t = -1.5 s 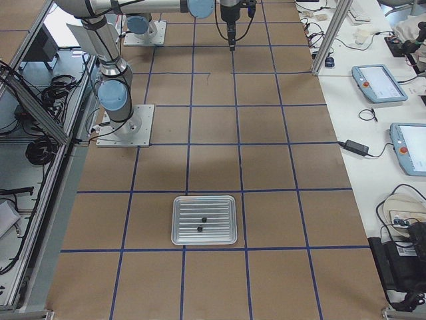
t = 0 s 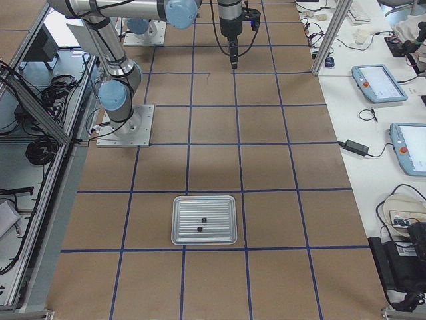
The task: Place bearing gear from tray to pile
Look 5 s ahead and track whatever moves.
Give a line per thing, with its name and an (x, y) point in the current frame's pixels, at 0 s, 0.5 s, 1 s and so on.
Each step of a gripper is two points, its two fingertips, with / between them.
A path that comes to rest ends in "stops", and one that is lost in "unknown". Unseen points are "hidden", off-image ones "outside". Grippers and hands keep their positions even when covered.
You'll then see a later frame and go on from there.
small black bearing gear: (204, 219) (204, 219) (204, 219) (204, 219) hidden hidden hidden hidden (215, 212) (217, 166) (220, 109)
robot's right gripper: (233, 58)/(235, 72) (220, 98)/(228, 114) (206, 157)/(218, 175) (196, 202)/(210, 218) (196, 215)/(209, 228) (199, 216)/(211, 226) (202, 217)/(211, 224) (205, 218)/(209, 221) (206, 199)/(210, 203) (211, 144)/(214, 148) (219, 100)/(221, 104)

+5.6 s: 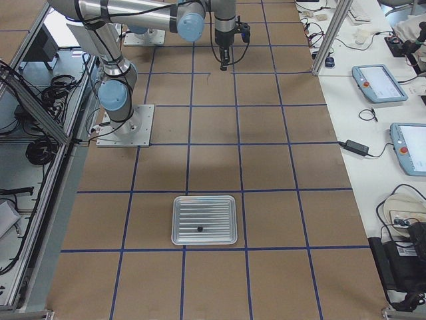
robot's left gripper: outside outside outside outside outside/(228, 4) (227, 17)/(228, 25) (230, 39)/(230, 47) (228, 55)/(226, 64) (226, 60)/(224, 70) (225, 63)/(224, 71) (224, 67)/(224, 70)
robot's right gripper: (224, 67)/(224, 71) (228, 58)/(228, 61) (225, 63)/(225, 66) (226, 62)/(226, 66) (230, 55)/(231, 64) (225, 61)/(229, 72) (219, 81)/(226, 92) (206, 117)/(215, 130) (200, 178)/(210, 192) (195, 216)/(205, 231) (195, 220)/(205, 233)

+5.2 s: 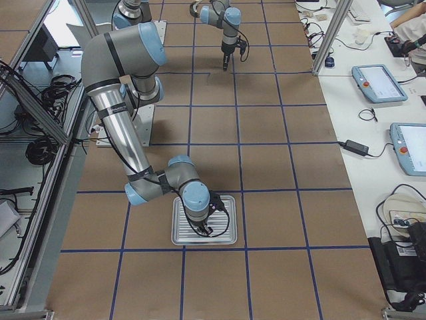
small black bearing gear: (225, 69) (226, 49) (228, 29) (229, 14) hidden hidden hidden hidden hidden hidden hidden
small black bearing gear: hidden hidden hidden (207, 200) (208, 159) (211, 113) (216, 76) (224, 66) (226, 64) (228, 65) (229, 68)
robot's left gripper: (225, 67)/(224, 69) (230, 53)/(230, 55) (234, 23)/(234, 25) (229, 4)/(228, 6) outside (217, 3)/(217, 4) (216, 5)/(216, 7) (215, 6)/(215, 7) (215, 6)/(214, 7) (215, 3)/(214, 7) (226, 4)/(225, 9)
robot's right gripper: (195, 221)/(204, 232) (197, 224)/(203, 232) (196, 223)/(200, 227) (197, 189)/(200, 194) (199, 140)/(202, 145) (208, 96)/(210, 101) (214, 73)/(215, 77) (225, 62)/(225, 65) (228, 60)/(228, 63) (228, 62)/(228, 65) (231, 55)/(229, 66)

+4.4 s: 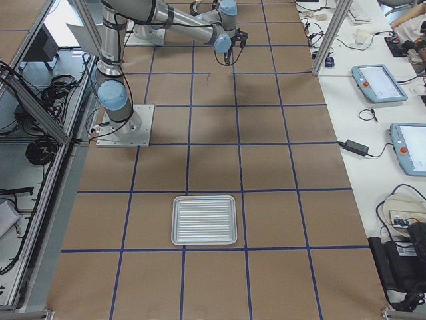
robot's left gripper: (214, 4)/(213, 8) (222, 3)/(221, 8) (234, 11)/(233, 18) (235, 30)/(235, 39) (232, 50)/(232, 59) (229, 62)/(229, 71) (228, 65)/(228, 75) (229, 67)/(229, 75) (229, 71)/(229, 73) (234, 62)/(234, 65) (238, 31)/(238, 33)
robot's right gripper: (228, 62)/(228, 65) (231, 57)/(229, 66) (229, 54)/(227, 66) (222, 45)/(218, 57) (227, 38)/(225, 51) (229, 41)/(229, 53) (229, 45)/(229, 58) (231, 48)/(231, 61) (237, 50)/(237, 63) stops

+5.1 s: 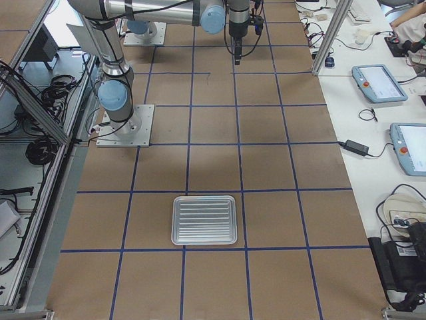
robot's left gripper: (238, 27)/(238, 29) (230, 6)/(229, 8) outside/(221, 1) (219, 6)/(218, 7) (215, 7)/(215, 9) (213, 7)/(212, 9) (211, 8)/(211, 9) (212, 7)/(211, 9) (214, 1)/(213, 6) outside outside

